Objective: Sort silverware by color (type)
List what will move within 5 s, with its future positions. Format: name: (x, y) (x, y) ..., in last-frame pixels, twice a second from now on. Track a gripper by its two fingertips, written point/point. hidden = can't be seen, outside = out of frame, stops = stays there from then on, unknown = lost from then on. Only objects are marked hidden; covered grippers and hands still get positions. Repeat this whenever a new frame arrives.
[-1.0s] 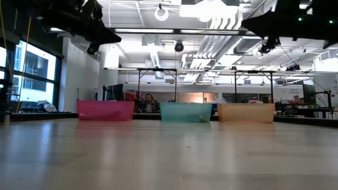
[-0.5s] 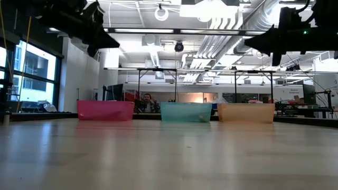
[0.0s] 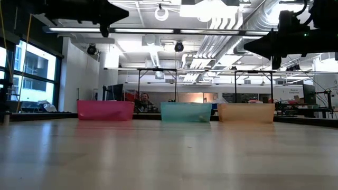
robot's left gripper: (129, 15)/(129, 15) (130, 21)/(130, 21) (109, 25)/(109, 25) (94, 28)/(94, 28) (94, 46)/(94, 46) stops
robot's right gripper: (244, 47)/(244, 47) (244, 45)/(244, 45) (247, 44)/(247, 44) (250, 45)/(250, 45) (250, 53)/(250, 53) (251, 67)/(251, 67) stops

